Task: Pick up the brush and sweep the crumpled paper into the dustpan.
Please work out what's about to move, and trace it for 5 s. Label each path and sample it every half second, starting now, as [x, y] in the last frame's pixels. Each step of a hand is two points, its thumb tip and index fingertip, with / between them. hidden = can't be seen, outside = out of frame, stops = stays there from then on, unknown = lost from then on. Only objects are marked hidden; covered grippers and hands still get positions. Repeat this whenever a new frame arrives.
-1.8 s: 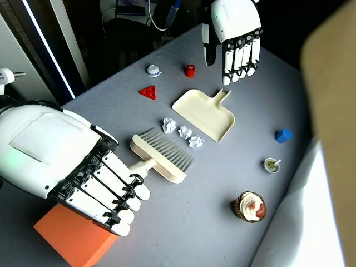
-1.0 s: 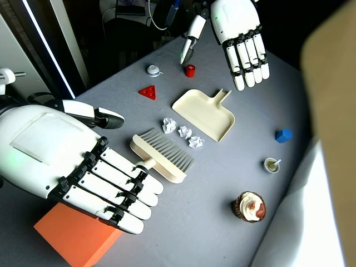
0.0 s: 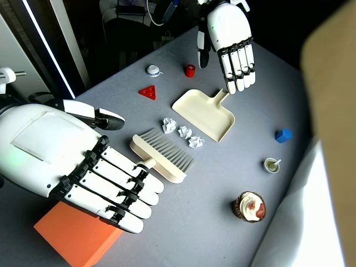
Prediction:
right robot hand: [202, 67]/[232, 92] [203, 71]/[234, 97] [204, 76]/[235, 101] [205, 81]/[236, 106] [207, 83]/[236, 108] [205, 84]/[235, 110] [204, 86]/[233, 111] [205, 86]/[232, 111] [208, 89]/[231, 110] [213, 90]/[230, 108] [216, 90]/[228, 103]

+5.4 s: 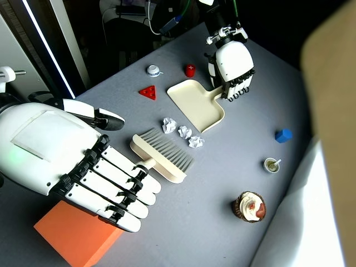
cream dustpan: [197, 105] [198, 104] [200, 105] [200, 105] [200, 106] [200, 106] [200, 105] [200, 105] [200, 105] [201, 106] [204, 108]
left robot hand: [124, 122]/[159, 190] [124, 123]/[159, 188] [124, 128]/[164, 179] [125, 134]/[167, 174] [127, 142]/[170, 177] [126, 146]/[171, 177] [125, 145]/[170, 175] [125, 144]/[169, 174] [124, 144]/[169, 175] [123, 146]/[170, 179] [115, 158]/[171, 182]
right robot hand: [218, 89]/[225, 97] [219, 89]/[226, 98] [221, 91]/[229, 101] [221, 91]/[230, 104] [220, 92]/[230, 106] [218, 93]/[229, 106] [218, 92]/[227, 104] [218, 91]/[224, 100] [219, 91]/[225, 100] [220, 91]/[226, 100] [223, 90]/[229, 99]

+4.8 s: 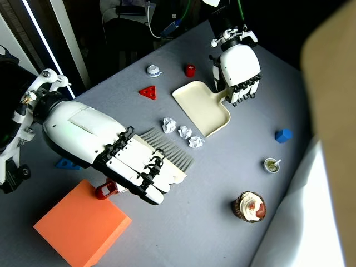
cream dustpan: [202, 107] [206, 108] [207, 110] [208, 110] [209, 110] [209, 111] stops
brush with red-tipped handle: [150, 162] [150, 162] [150, 162] [150, 162] [150, 162] [150, 162] [150, 162] [147, 162] [142, 160] stops
orange box: [82, 224] [82, 224] [82, 224] [82, 224] [82, 224] [82, 224] [82, 224] [79, 224] [69, 220] [67, 220] [68, 225]
left robot hand: [120, 153]/[172, 181] [108, 166]/[171, 183] [97, 176]/[165, 174] [103, 177]/[170, 177] [108, 180]/[173, 180] [111, 186]/[173, 187] [114, 188]/[170, 195] [114, 190]/[155, 200] [114, 197]/[145, 196] [113, 198]/[143, 196] [116, 203]/[146, 198]
right robot hand: [221, 91]/[228, 100] [225, 90]/[232, 99] [226, 90]/[234, 100] [227, 90]/[234, 100] [228, 90]/[235, 100] stops

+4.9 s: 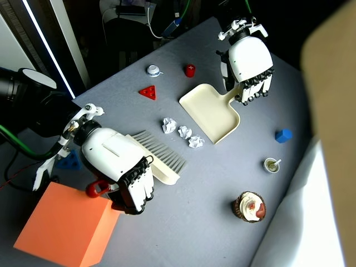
brush with red-tipped handle: [142, 163] [142, 162] [141, 161] [140, 160] [138, 160] [140, 158] [142, 155] [141, 150] [140, 145] [138, 140] [129, 138]
left robot hand: [116, 202]/[146, 198] [117, 204]/[145, 197] [119, 205]/[144, 196] [120, 207]/[142, 195] [118, 207]/[139, 195] [125, 204]/[143, 193] [130, 195]/[145, 186] [131, 186]/[142, 176] [130, 179]/[137, 167] [128, 173]/[132, 158] [117, 172]/[121, 156]

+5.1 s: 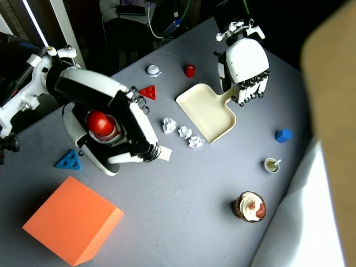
brush with red-tipped handle: [127, 138] [119, 144] [122, 137] [127, 131] [132, 126] [136, 121] [134, 126] [127, 138] [128, 148] [126, 152] [123, 152]
left robot hand: [114, 172]/[119, 156] [101, 179]/[107, 165] [109, 167]/[116, 155] [114, 160]/[120, 149] [118, 156]/[121, 143] [123, 151]/[123, 137] [120, 153]/[123, 141] [111, 151]/[120, 146] [116, 150]/[123, 147] [114, 150]/[121, 148] [107, 152]/[115, 150]

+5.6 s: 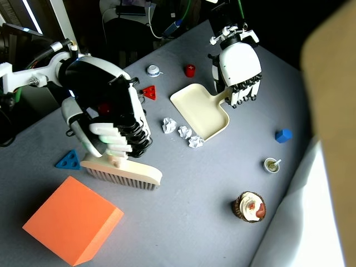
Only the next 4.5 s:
brush with red-tipped handle: [118, 152] [113, 152] [107, 154] [104, 156] [117, 151] [136, 142] [146, 136] [145, 136] [142, 141] [151, 142]
left robot hand: [100, 155]/[107, 152] [92, 159]/[100, 156] [85, 168]/[93, 165] [83, 176]/[91, 172] [98, 173]/[102, 165] [121, 167]/[119, 155] [133, 160]/[126, 151] [132, 161]/[127, 149] [128, 167]/[125, 154] [138, 167]/[135, 156]

